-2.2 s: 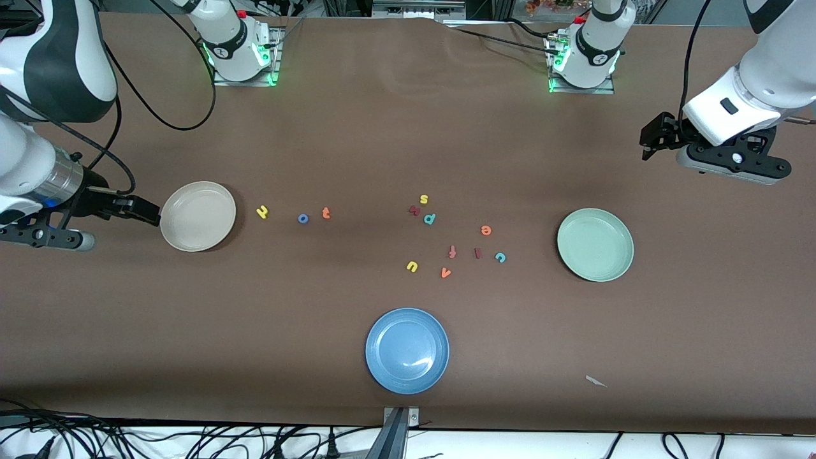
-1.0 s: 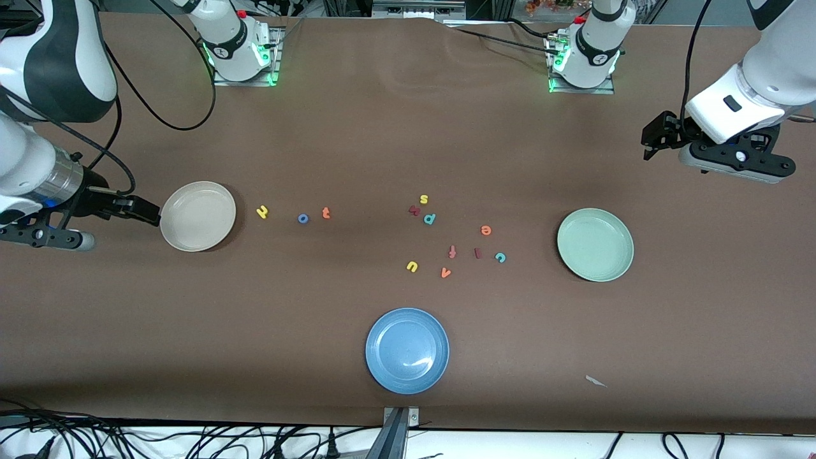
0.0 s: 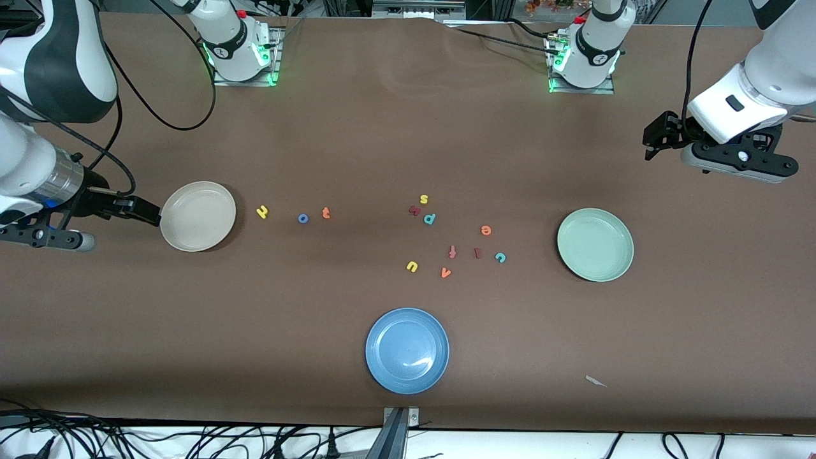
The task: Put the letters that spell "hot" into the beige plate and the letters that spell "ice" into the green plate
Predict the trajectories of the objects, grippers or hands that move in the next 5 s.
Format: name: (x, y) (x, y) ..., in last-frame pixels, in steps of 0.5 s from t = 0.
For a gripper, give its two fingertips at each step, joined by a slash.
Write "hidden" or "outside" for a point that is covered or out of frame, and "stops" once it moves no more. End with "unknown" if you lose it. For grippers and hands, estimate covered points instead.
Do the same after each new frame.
robot's right gripper: (113, 216)/(157, 222) (113, 216)/(157, 222) (113, 216)/(157, 222) (113, 216)/(157, 222) (113, 216)/(157, 222) (113, 216)/(157, 222) (113, 216)/(157, 222) (113, 216)/(157, 222) (113, 216)/(157, 222) (123, 216)/(168, 221) (177, 216)/(220, 213)

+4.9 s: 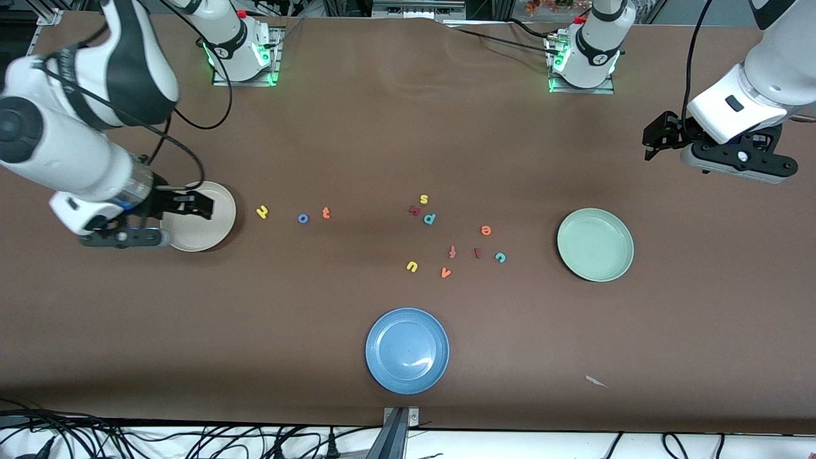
robot's left gripper: (649, 155)/(701, 167) (652, 156)/(705, 167) (651, 157)/(704, 168) (652, 160)/(705, 171) (651, 160)/(704, 171) (650, 160)/(703, 172) (652, 162)/(705, 173) (632, 176)/(681, 188) (567, 208)/(608, 224) (504, 230)/(540, 245) (469, 231)/(500, 241)
robot's right gripper: (163, 216)/(207, 215) (200, 223)/(238, 210) (230, 222)/(260, 203) (243, 218)/(264, 203) (249, 215)/(267, 203) (251, 215)/(268, 203) (254, 214)/(268, 204) (255, 216)/(268, 206) (256, 215)/(265, 209) (257, 214)/(265, 209) (249, 208)/(257, 204)

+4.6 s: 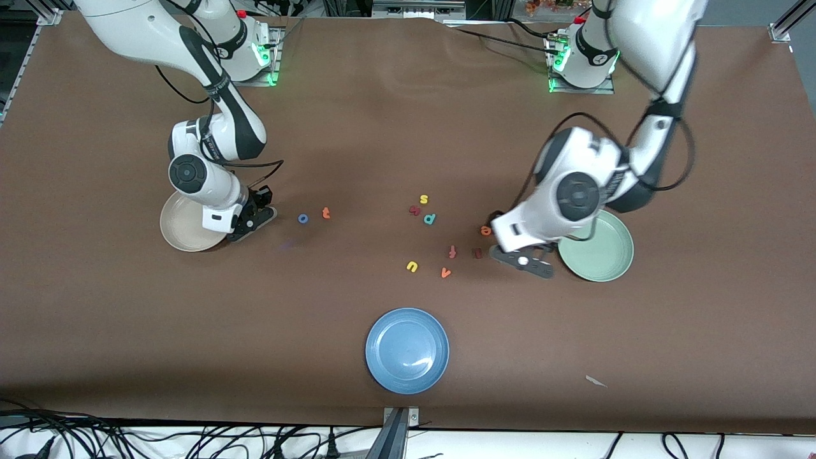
orange letter e: (486, 231) hidden hidden hidden hidden hidden hidden hidden hidden (578, 244) (578, 244)
robot's left gripper: (495, 230)/(530, 244) (471, 230)/(499, 240) (475, 226)/(497, 233) (480, 229)/(489, 232) (492, 224)/(503, 228) (553, 235)/(565, 238) (585, 245)/(595, 248) (570, 244)/(591, 251) (534, 237)/(566, 252) (494, 243)/(524, 261) (492, 250)/(516, 267)
robot's right gripper: (257, 214)/(265, 209) (245, 207)/(253, 203) (183, 206)/(193, 204) (180, 206)/(192, 204) (185, 214)/(217, 209) (242, 215)/(274, 214) (276, 221)/(305, 221) (287, 220)/(314, 220) (293, 220)/(312, 220) stops

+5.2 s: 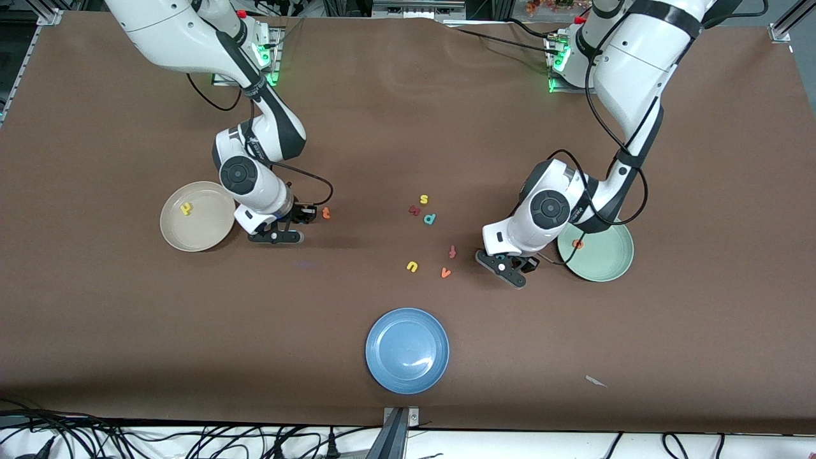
robot's left gripper: (492, 251)/(513, 266) (494, 255)/(507, 265) (506, 259)/(514, 264) (579, 259)/(588, 265) (588, 246)/(598, 253) (583, 241)/(611, 261) (527, 233)/(560, 246) (485, 234)/(519, 233) (465, 241)/(493, 240) (475, 249)/(494, 249) (475, 248)/(491, 248)
robot's right gripper: (297, 221)/(307, 221) (262, 220)/(272, 221) (202, 215)/(212, 215) (198, 212)/(208, 211) (192, 218)/(224, 215) (264, 213)/(295, 209) (307, 216)/(336, 211) (313, 216)/(336, 213) (317, 216)/(331, 214) (321, 216)/(327, 215) (311, 219)/(317, 218)

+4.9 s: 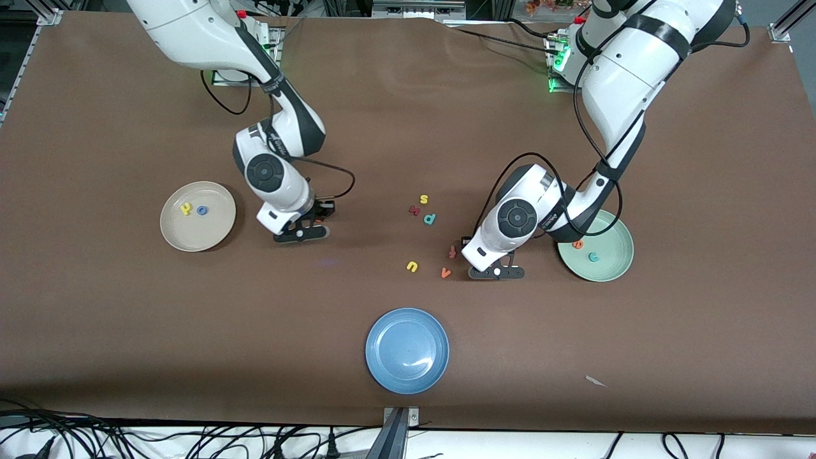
robot's left gripper: (475, 248)/(491, 248) (482, 249)/(485, 249) (483, 252)/(486, 252) (524, 251)/(528, 251) (583, 233)/(586, 234) (586, 217)/(590, 218) (584, 219)/(611, 227) (609, 222)/(652, 235) (655, 201)/(709, 212) (686, 180)/(742, 185) (669, 166)/(722, 170)
robot's right gripper: (315, 218)/(322, 217) (252, 213)/(259, 213) (210, 205)/(217, 205) (211, 207)/(221, 207) (181, 220)/(217, 220) (125, 212)/(169, 214) (78, 206)/(126, 210) (58, 194)/(107, 199) (57, 186)/(106, 191) stops

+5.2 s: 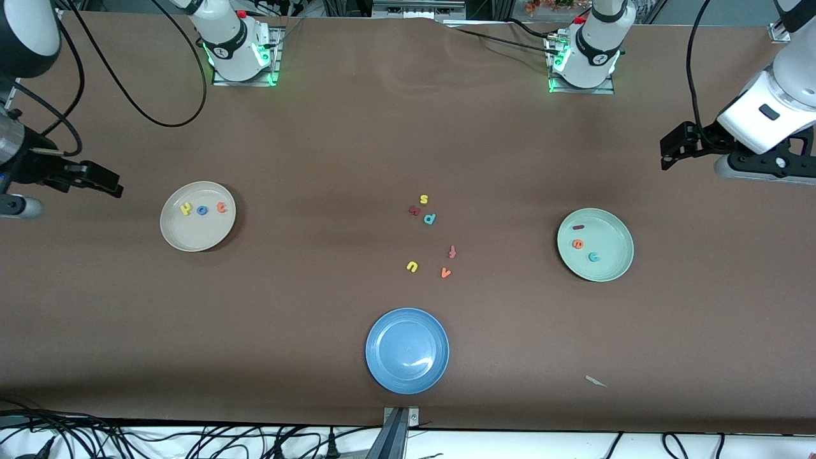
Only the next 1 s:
robot's right gripper: (73, 190)/(120, 194) (86, 199)/(133, 202) (87, 199)/(133, 201)

